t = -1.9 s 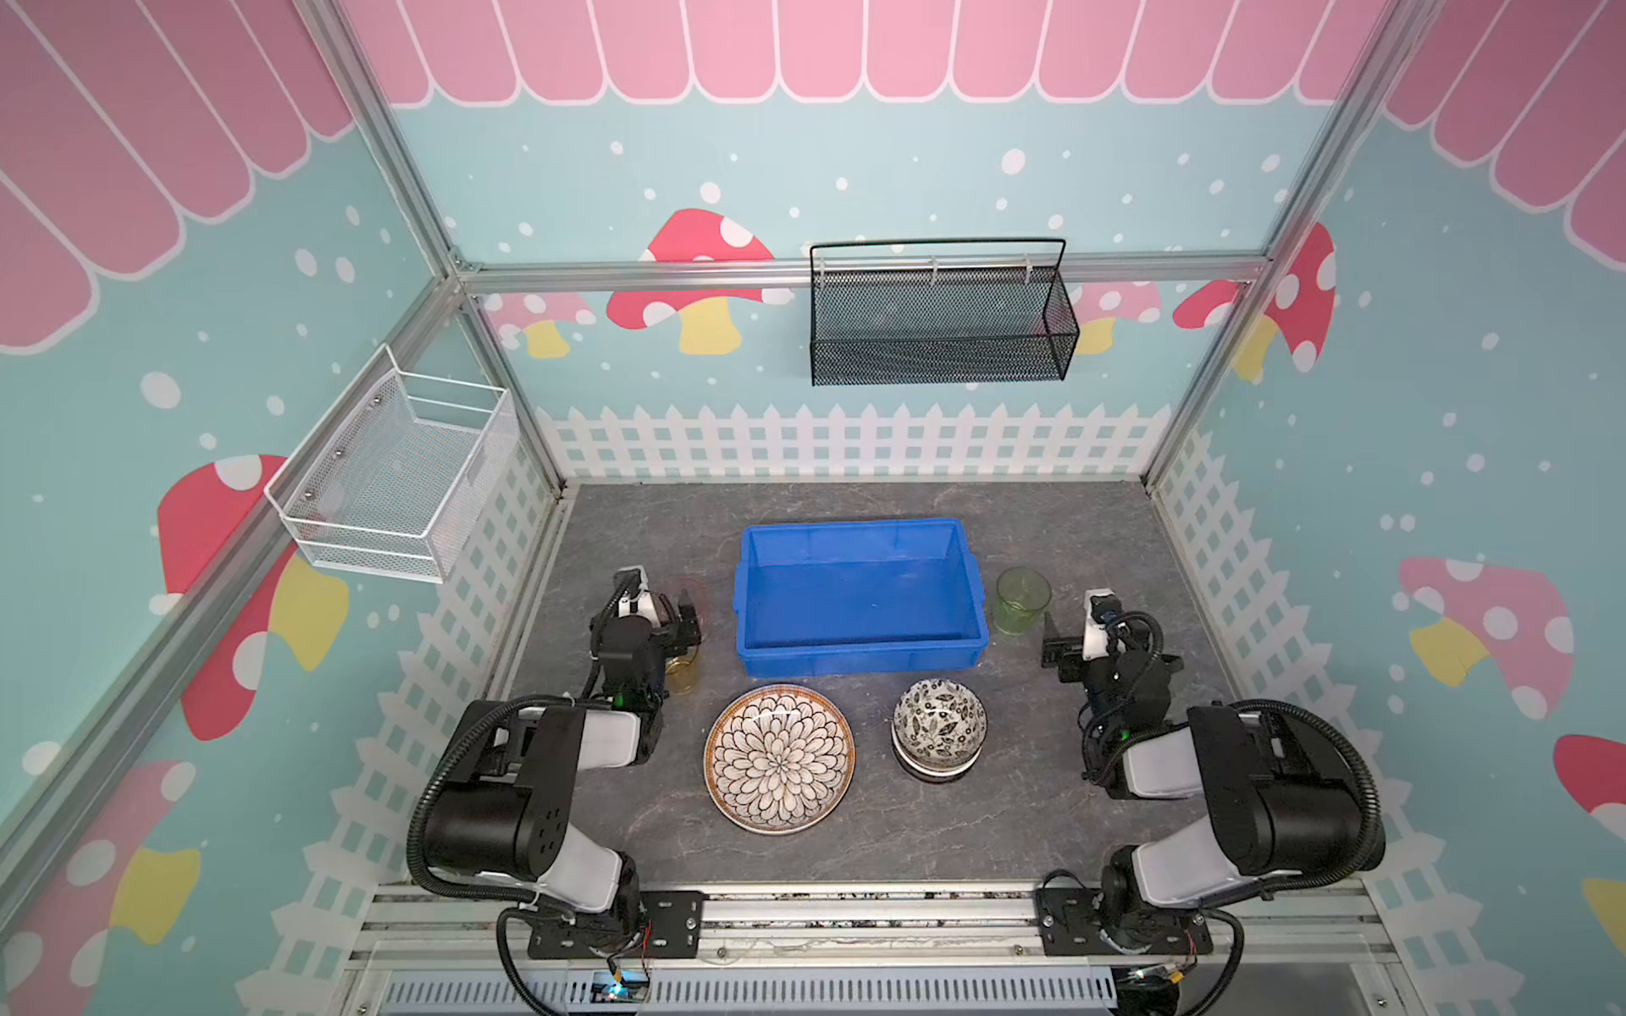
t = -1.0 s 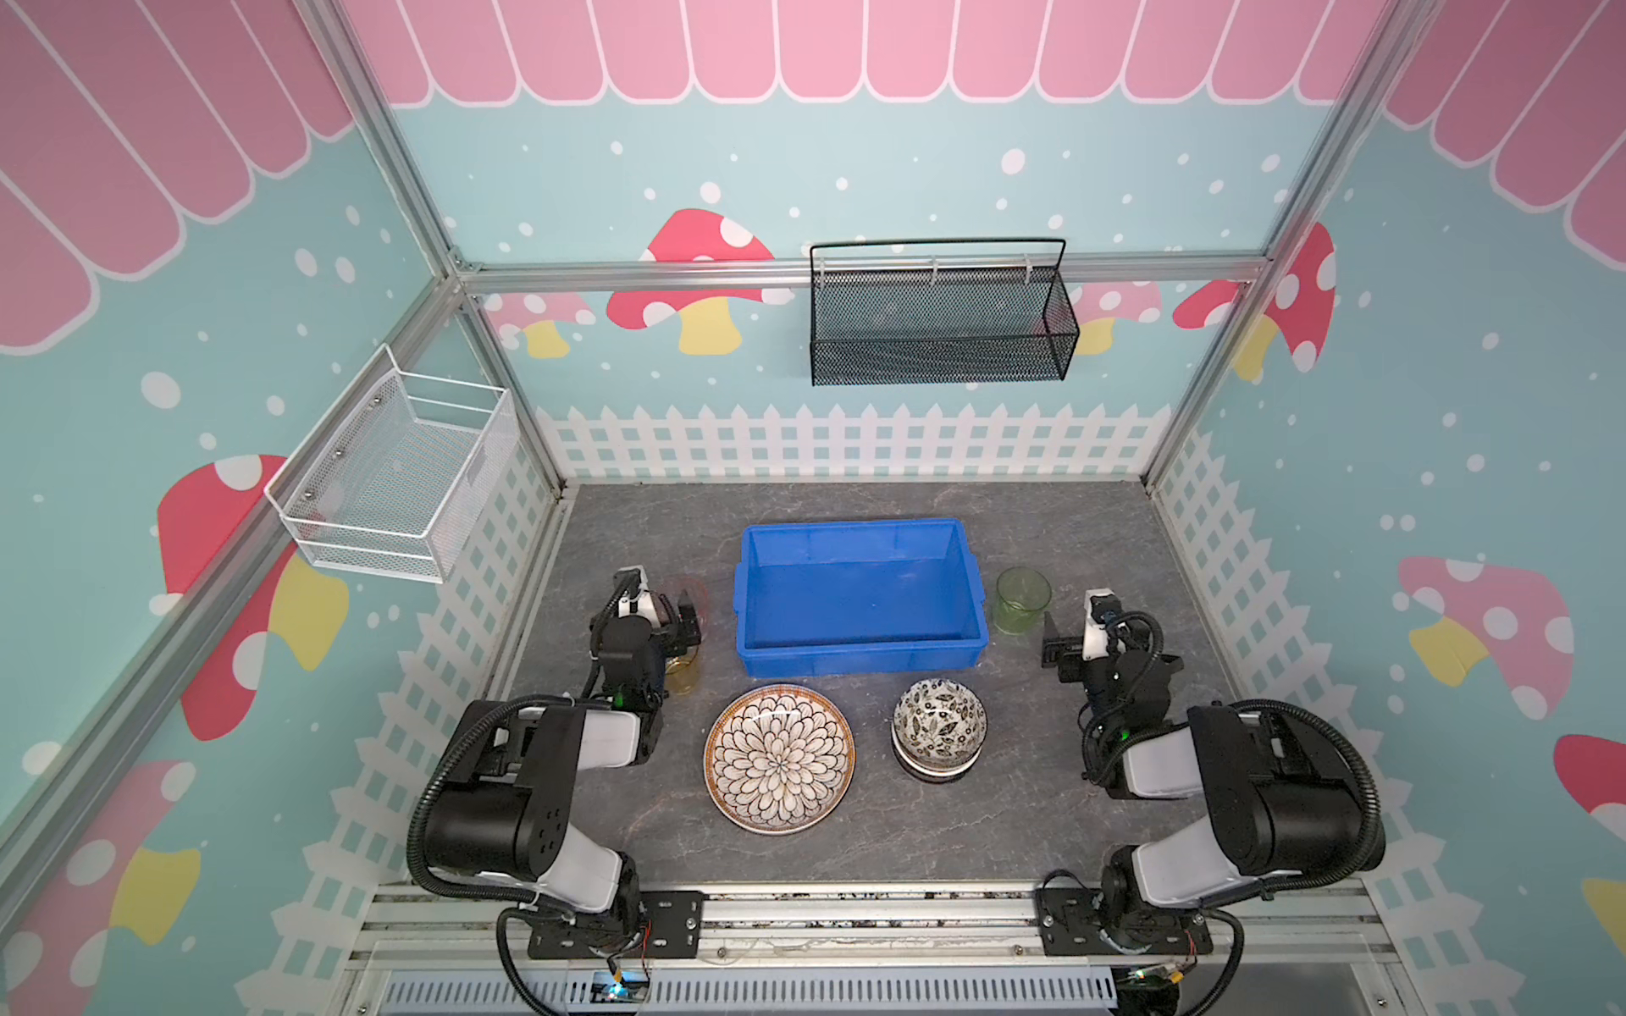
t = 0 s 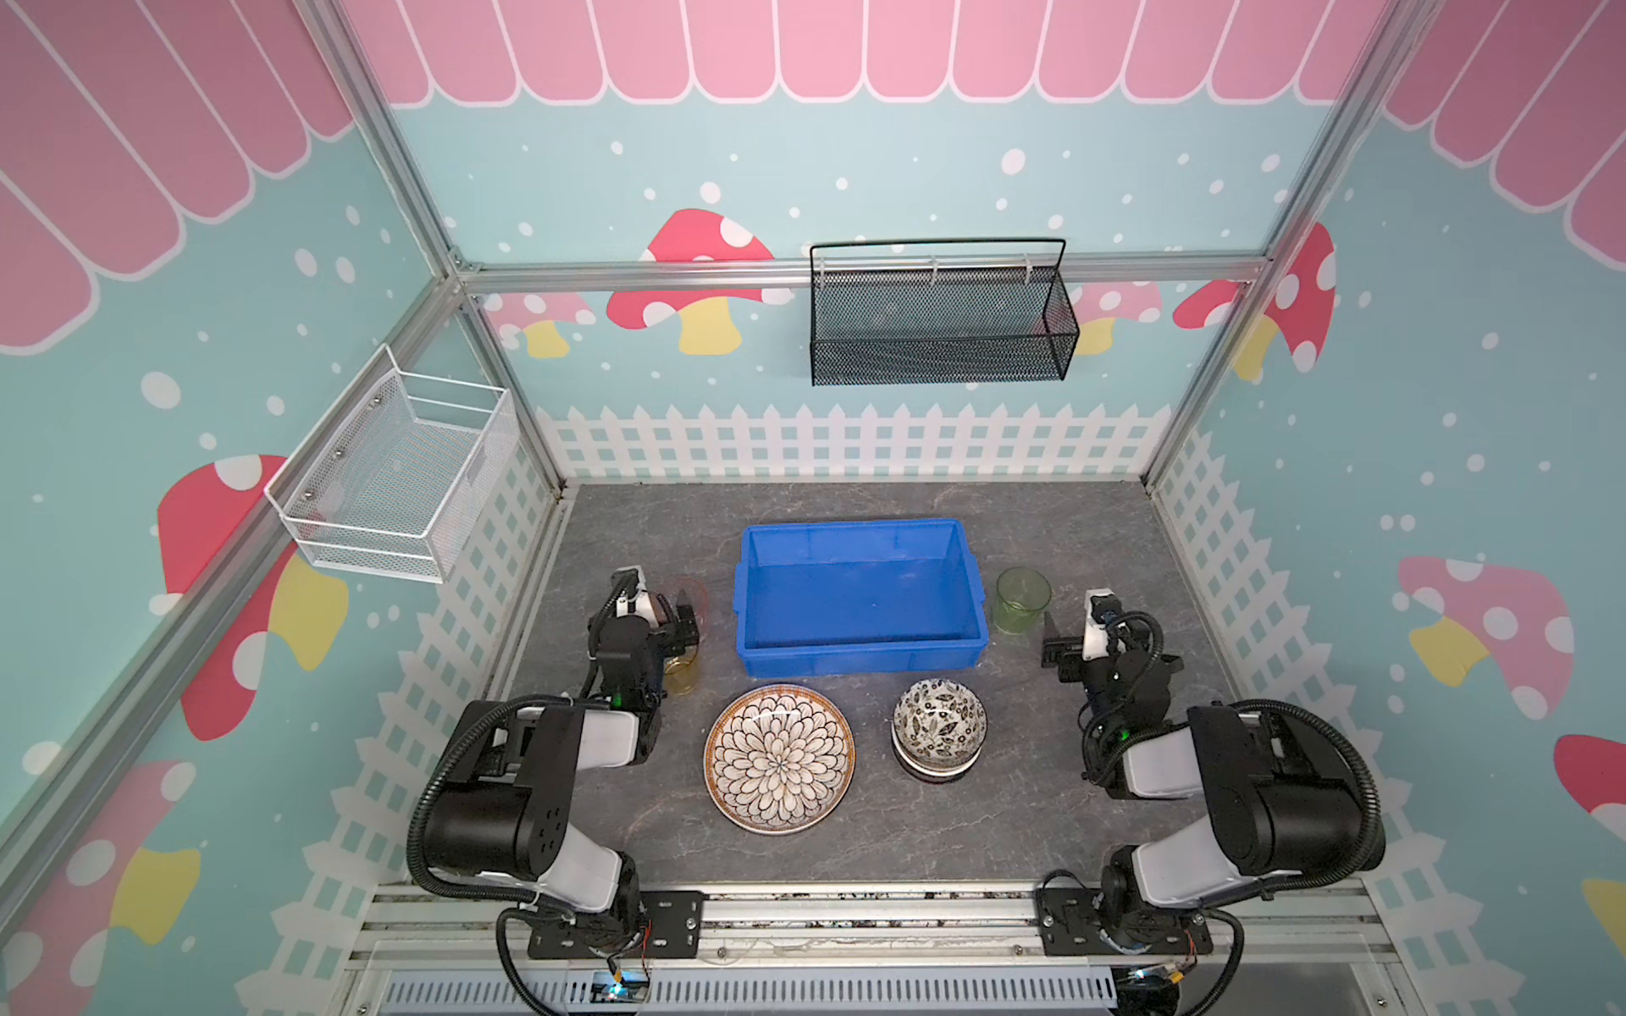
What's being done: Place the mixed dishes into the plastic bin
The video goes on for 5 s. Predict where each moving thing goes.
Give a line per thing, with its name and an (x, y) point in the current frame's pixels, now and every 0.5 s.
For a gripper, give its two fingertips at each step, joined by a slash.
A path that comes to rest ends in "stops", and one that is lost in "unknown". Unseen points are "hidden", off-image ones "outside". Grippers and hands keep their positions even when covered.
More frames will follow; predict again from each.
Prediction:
robot's left gripper: (621, 603)/(682, 594) (601, 582)/(667, 570) (554, 549)/(626, 525) (598, 579)/(664, 558) (602, 580)/(669, 559) (654, 574)/(717, 555) (740, 572)/(801, 564) (752, 577)/(812, 570) (745, 597)/(804, 586) stops
robot's right gripper: (1049, 615)/(1113, 610) (1048, 609)/(1113, 604) (1051, 518)/(1116, 516) (1004, 505)/(1070, 508) (974, 554)/(1034, 550) (973, 643)/(1018, 634) (966, 703)/(1000, 696) (971, 714)/(997, 712) (972, 715)/(987, 713) (976, 714)/(978, 713) (974, 698)/(976, 698)

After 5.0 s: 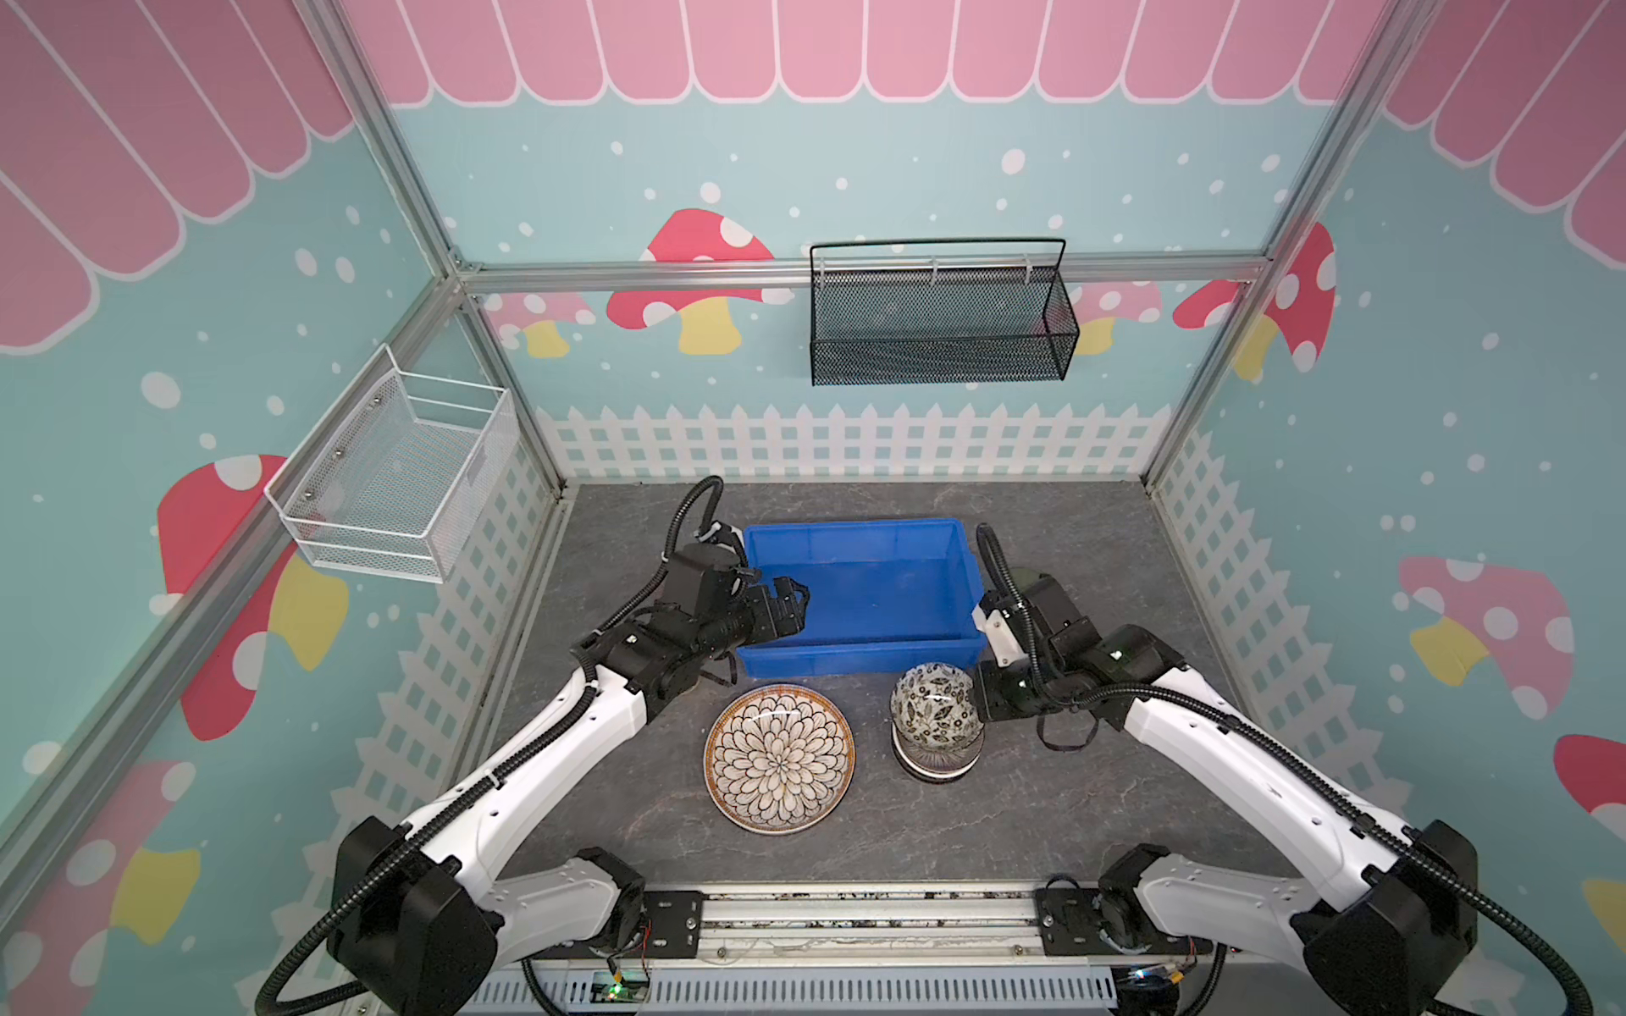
black and white leaf-patterned bowl: (935, 704) (918, 674) (899, 653) (889, 639) (887, 637) (883, 639) (885, 636) (899, 589) (917, 583) stops
robot's left gripper: (747, 606)/(806, 594) (766, 651)/(826, 639) (793, 672)/(845, 661) (822, 657)/(859, 650) (845, 650)/(858, 647) (849, 647)/(850, 647) (848, 649)/(848, 649) (863, 594)/(863, 594) (886, 587)/(887, 587) stops
robot's right gripper: (973, 698)/(976, 698) (955, 660)/(958, 660) (929, 637)/(931, 636) (921, 625)/(924, 625) (919, 622)/(922, 621) (918, 624)/(920, 624) (944, 608)/(999, 602) (999, 626)/(1060, 628) (1019, 633)/(1083, 637) (1022, 643)/(1086, 647) (1021, 652)/(1083, 657)

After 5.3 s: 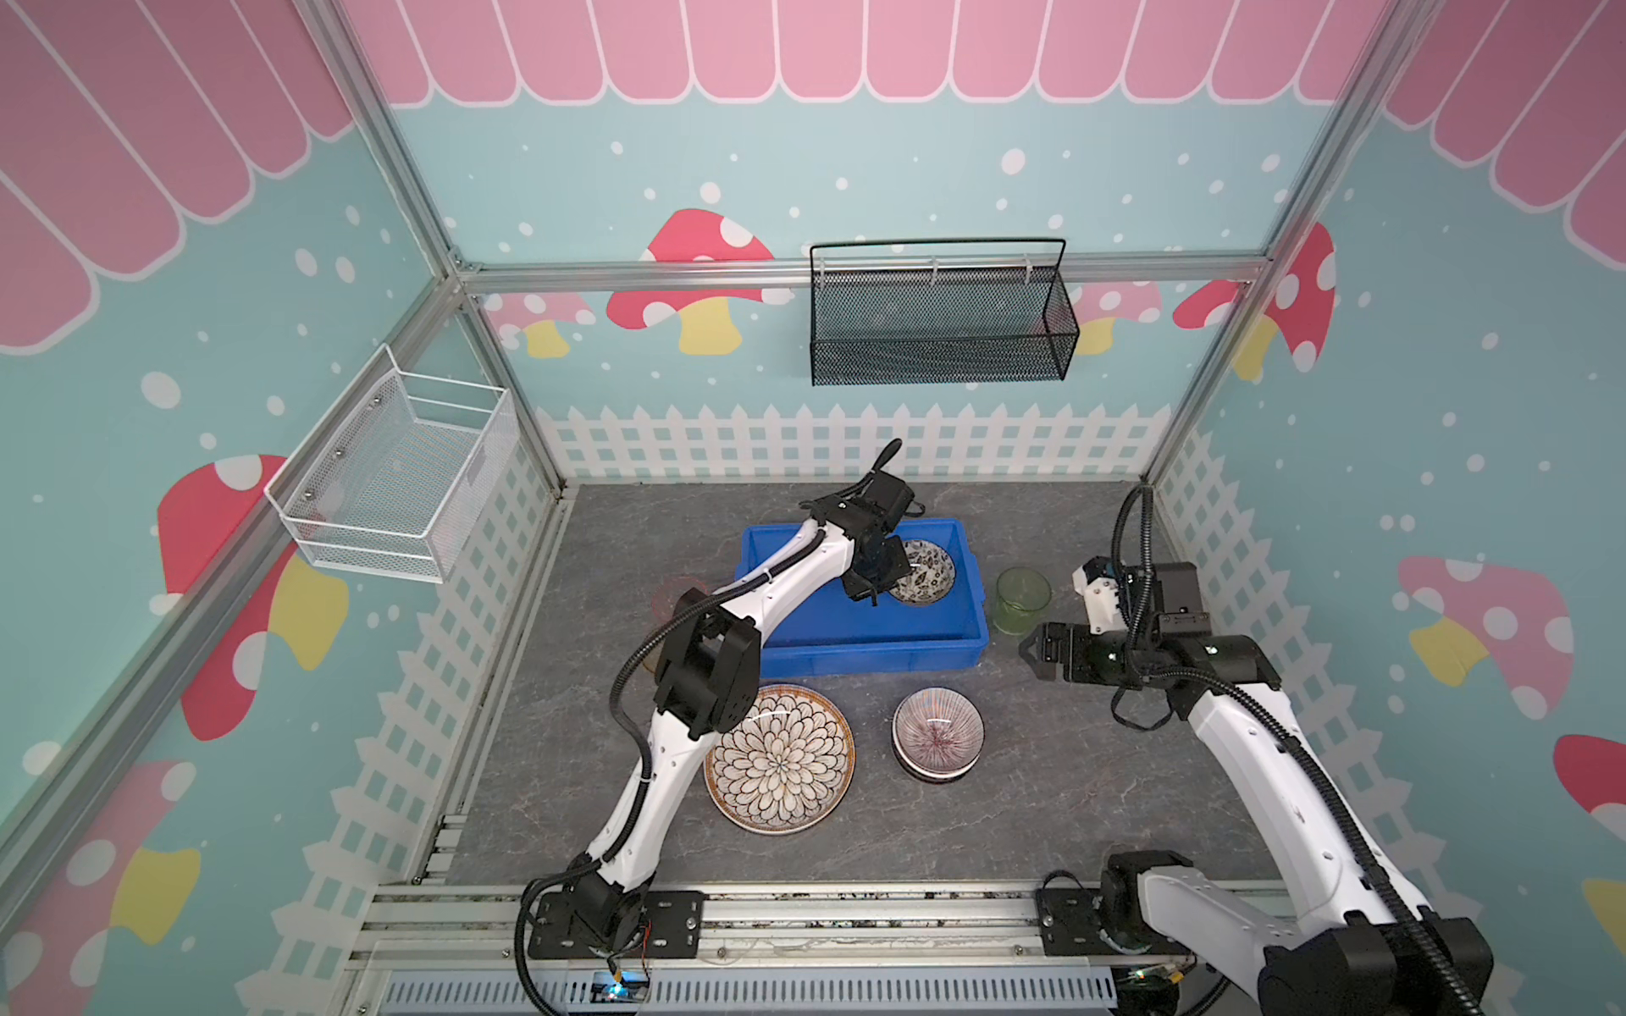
robot's left gripper: (887, 584)/(888, 584) (893, 577)/(893, 577) (891, 578)/(892, 578) (892, 578)/(896, 576) (888, 579)/(905, 571) (878, 574)/(913, 560) (839, 556)/(898, 537) (791, 608)/(853, 593) (776, 622)/(838, 608) stops
robot's right gripper: (1023, 649)/(1084, 654) (1025, 651)/(1085, 656) (1024, 654)/(1085, 659) (1024, 654)/(1084, 659) (1022, 654)/(1080, 659) (1019, 656)/(1070, 660) (977, 687)/(1016, 683) (970, 714)/(990, 712) (966, 717)/(981, 715) (969, 716)/(975, 715) (971, 700)/(974, 699)

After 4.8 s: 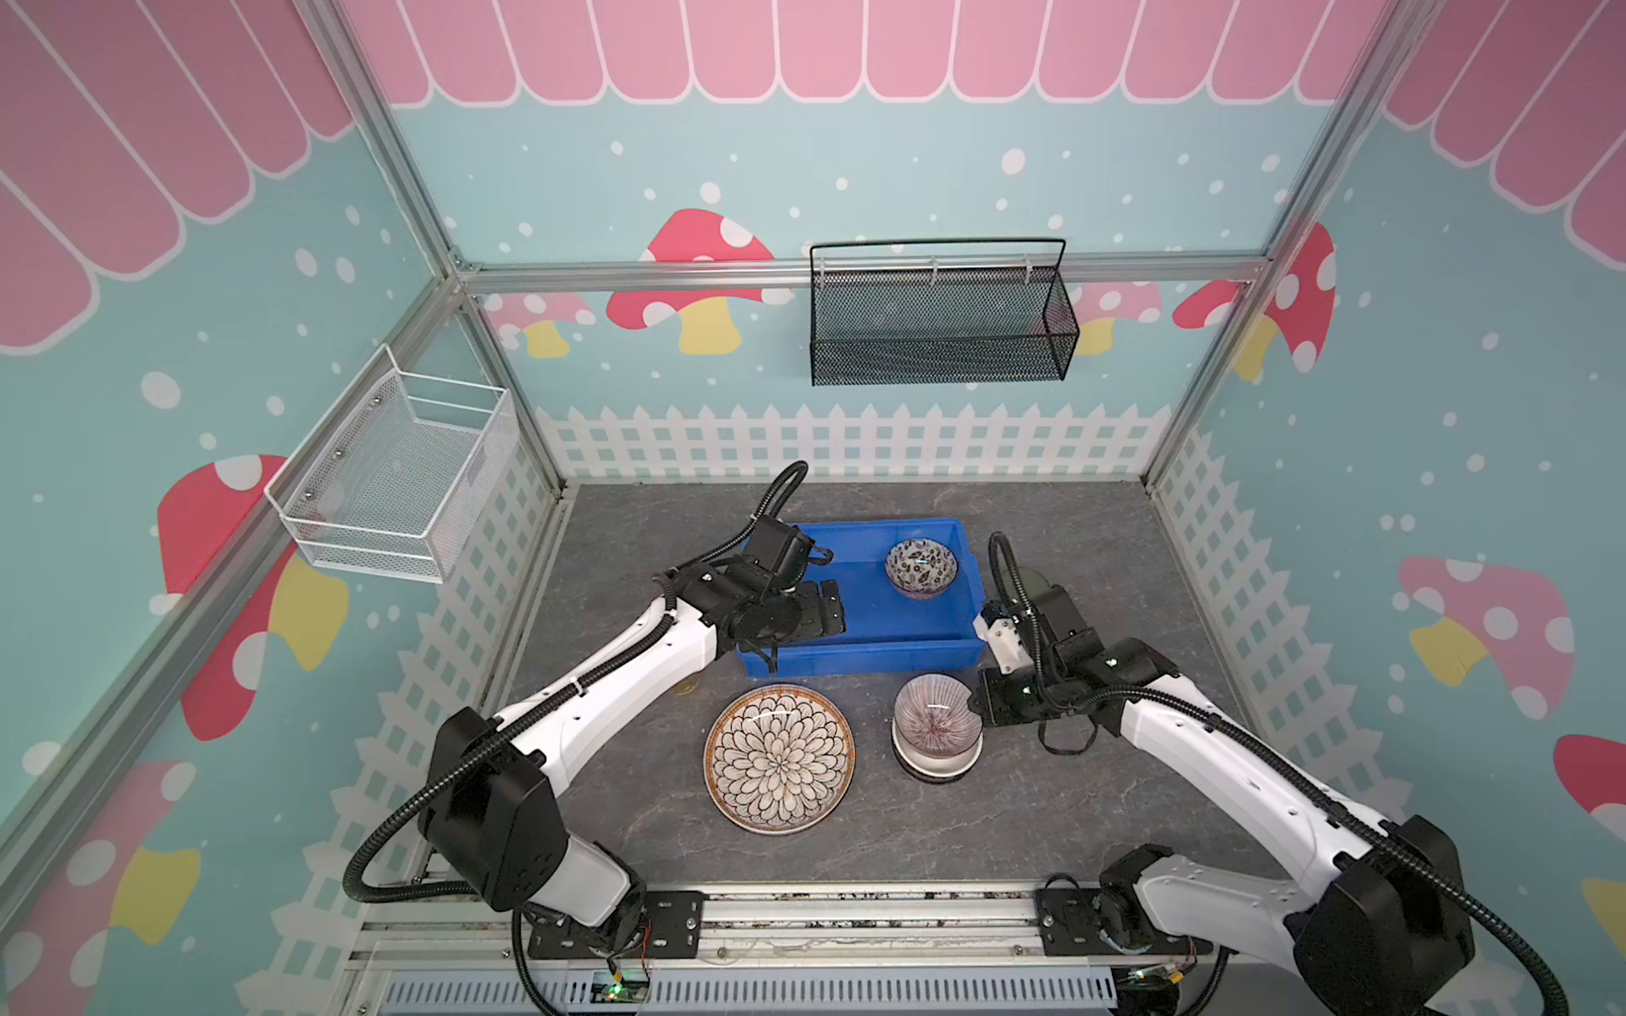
pink striped bowl: (938, 714) (935, 704) (932, 691) (932, 691) (932, 690) (932, 688) (932, 691) (943, 650) (929, 590) (926, 571) (924, 563)
robot's left gripper: (778, 626)/(840, 613) (794, 643)/(858, 633) (843, 686)/(904, 686) (871, 687)/(907, 687) (884, 690)/(900, 691) (895, 688)/(896, 688) (895, 688)/(896, 688) (904, 647)/(904, 647) (887, 581)/(888, 581) (893, 562)/(893, 562) (896, 563)/(896, 563)
robot's right gripper: (971, 705)/(975, 704) (970, 693)/(973, 693) (965, 679)/(967, 679) (965, 676)/(968, 675) (965, 674)/(967, 673) (965, 674)/(967, 674) (947, 661)/(990, 652) (1015, 638)/(1081, 639) (1025, 664)/(1090, 667) stops

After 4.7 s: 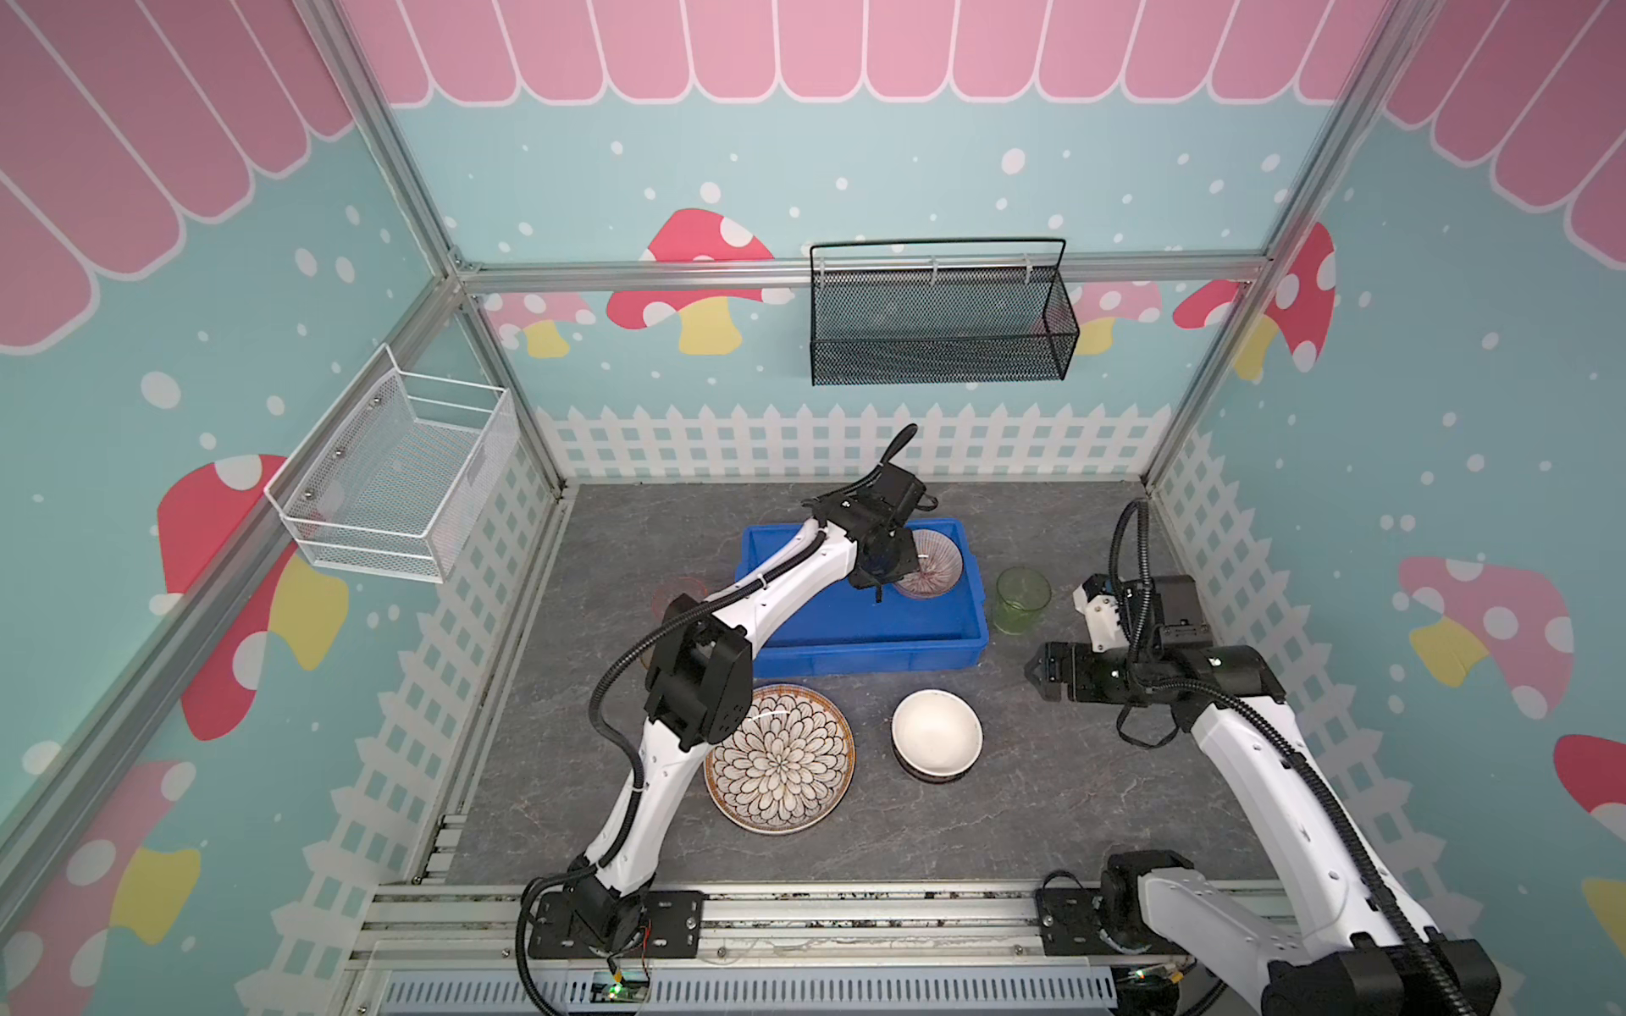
robot's left gripper: (893, 570)/(894, 570) (893, 558)/(894, 558) (894, 566)/(894, 566) (890, 567)/(898, 564) (889, 566)/(906, 561) (889, 548)/(912, 540) (865, 546)/(917, 533) (836, 560)/(891, 549) (819, 576)/(873, 564) stops
robot's right gripper: (1029, 671)/(1091, 674) (1028, 673)/(1088, 676) (1027, 671)/(1087, 674) (1026, 671)/(1085, 674) (1025, 671)/(1083, 673) (1020, 671)/(1076, 672) (1001, 694)/(1042, 694) (962, 719)/(989, 716) (960, 725)/(984, 722) stops

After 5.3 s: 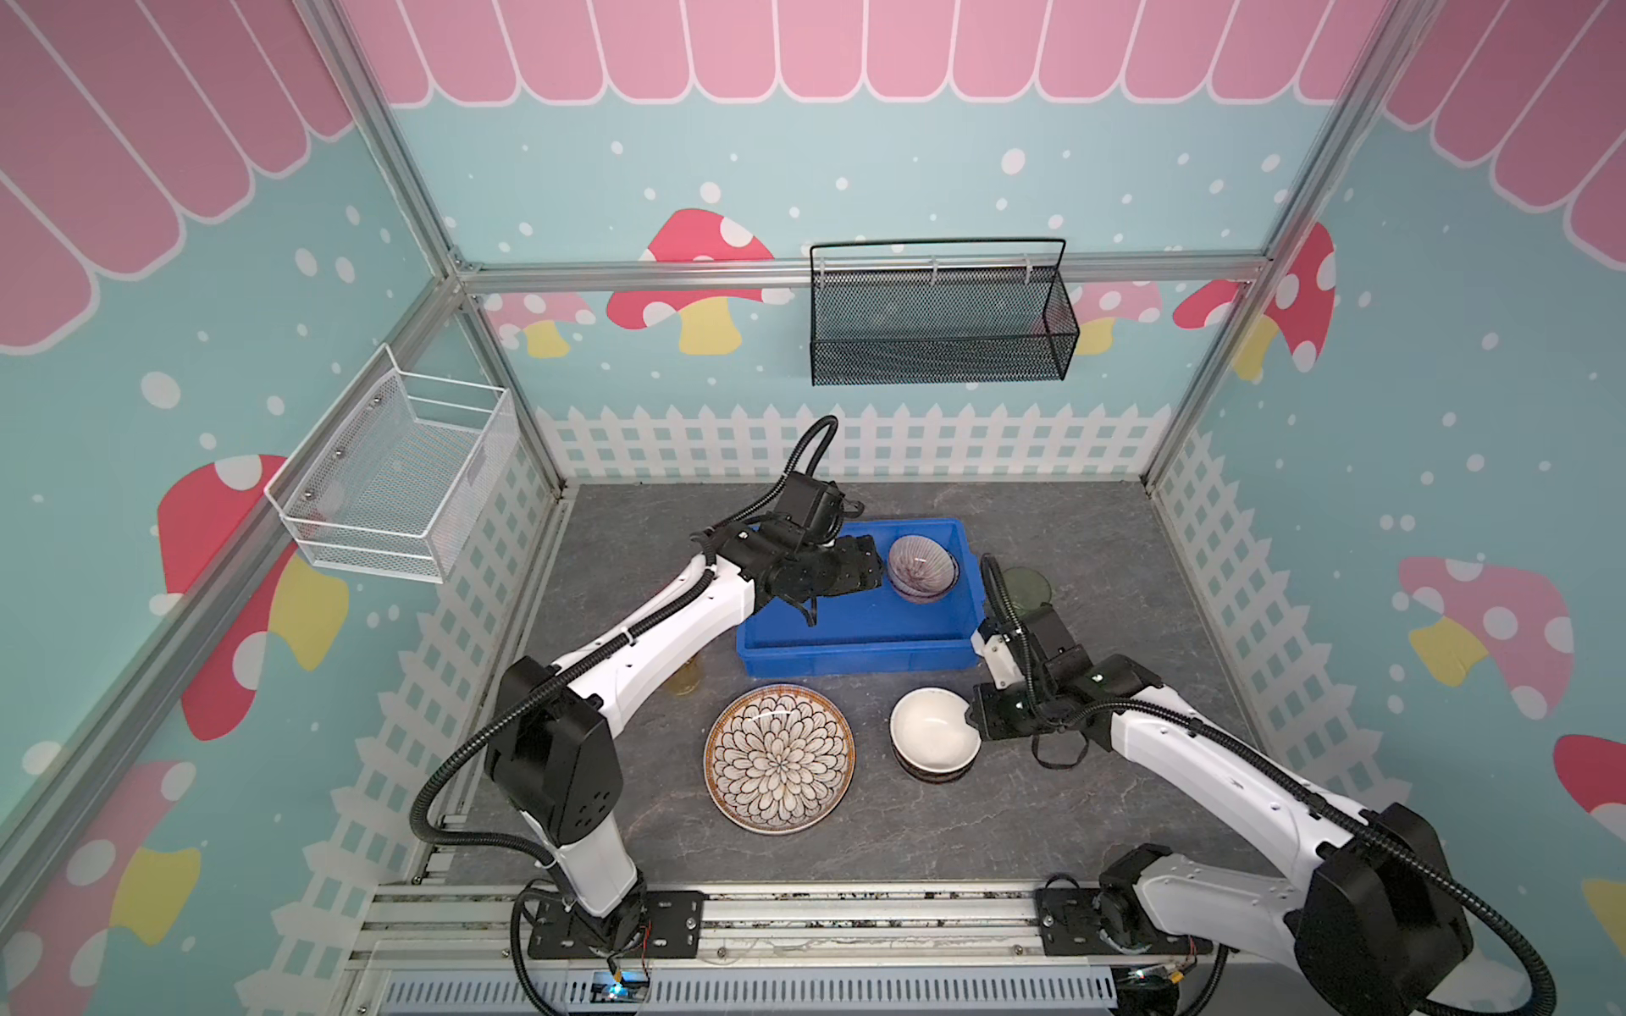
robot's left gripper: (828, 580)/(880, 568) (828, 581)/(881, 569) (816, 613)/(869, 603) (812, 626)/(865, 615) (814, 627)/(868, 616) (817, 630)/(870, 620) (821, 633)/(874, 623) (826, 673)/(881, 666) (846, 705)/(901, 700) (866, 723)/(912, 721) (890, 715)/(911, 714)
robot's right gripper: (967, 718)/(975, 717) (969, 715)/(976, 714) (968, 708)/(975, 707) (962, 707)/(977, 705) (958, 704)/(972, 703) (960, 704)/(967, 703) (963, 701)/(967, 701) (964, 694)/(967, 694) stops

